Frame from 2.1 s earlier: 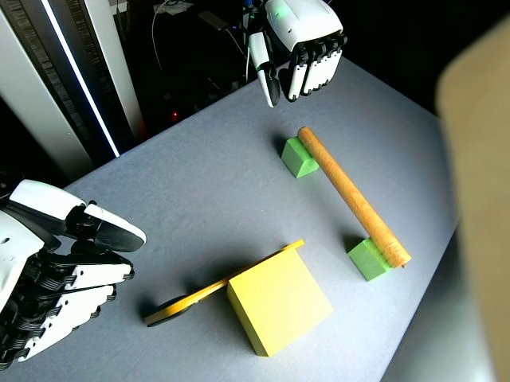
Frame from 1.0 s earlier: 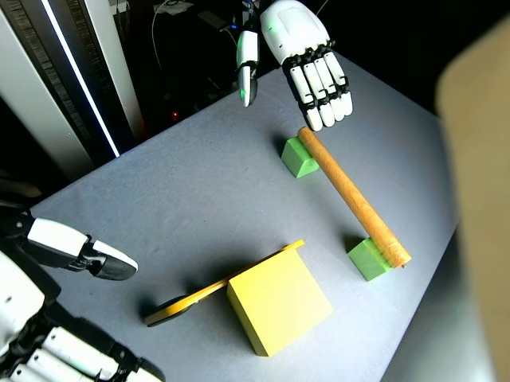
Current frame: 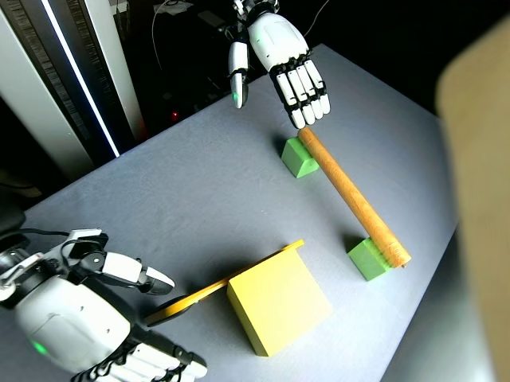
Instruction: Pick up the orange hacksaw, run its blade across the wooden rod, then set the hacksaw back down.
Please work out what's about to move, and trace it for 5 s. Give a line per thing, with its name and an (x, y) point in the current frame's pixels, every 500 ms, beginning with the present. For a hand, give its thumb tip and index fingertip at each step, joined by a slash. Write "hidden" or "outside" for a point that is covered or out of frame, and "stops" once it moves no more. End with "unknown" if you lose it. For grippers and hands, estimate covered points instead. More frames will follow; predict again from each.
orange hacksaw: (217, 288) (217, 288) (217, 288) (216, 287) (210, 278) (201, 265) (242, 241) (295, 213) (321, 201) (329, 198) (334, 194)
left robot hand: (173, 286)/(205, 368) (183, 279)/(214, 349) (193, 271)/(224, 337) (200, 269)/(226, 325) (197, 265)/(216, 306) (190, 256)/(202, 283) (243, 230)/(262, 253) (311, 200)/(340, 221) (340, 185)/(372, 204) (344, 180)/(372, 196) (347, 175)/(371, 188)
right robot hand: (239, 107)/(300, 127) (242, 111)/(301, 130) (244, 116)/(301, 135) (246, 121)/(303, 140) (245, 123)/(301, 142) (244, 125)/(301, 143) stops

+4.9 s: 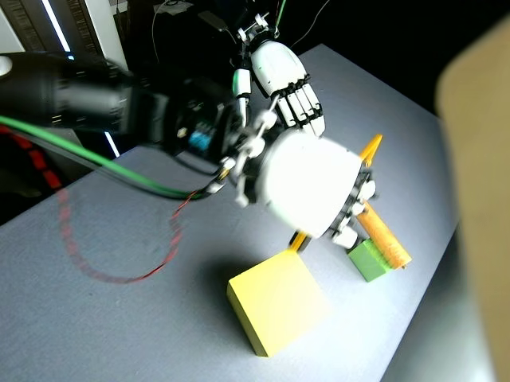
orange hacksaw: (335, 196) (332, 187) (329, 178) (271, 180) (225, 211) (205, 249) (201, 273) stops
left robot hand: (347, 177)/(372, 189) (343, 167)/(369, 181) (339, 158)/(366, 172) (270, 166)/(296, 186) (223, 199)/(244, 227) (202, 239)/(216, 269) (195, 263)/(215, 313) (192, 267)/(217, 338) (188, 267)/(210, 349) (178, 229)/(188, 355) (160, 227)/(163, 371)
right robot hand: (243, 127)/(298, 143) (243, 128)/(298, 144) (243, 128)/(297, 144) (243, 129)/(297, 145) (241, 128)/(297, 146) (244, 125)/(304, 147) (245, 117)/(309, 142) (234, 108)/(300, 142) (218, 103)/(281, 146) (218, 106)/(282, 151) (216, 109)/(278, 154)

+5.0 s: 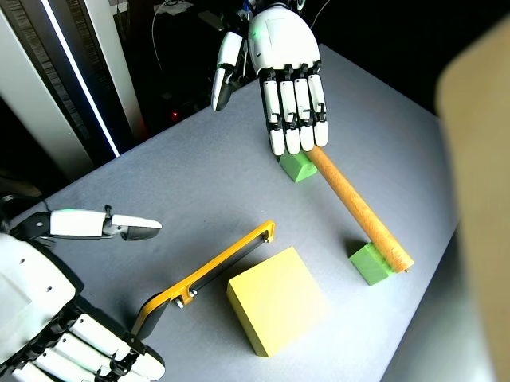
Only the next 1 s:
left robot hand: (160, 227)/(163, 371) (151, 219)/(171, 351) (155, 220)/(172, 357)

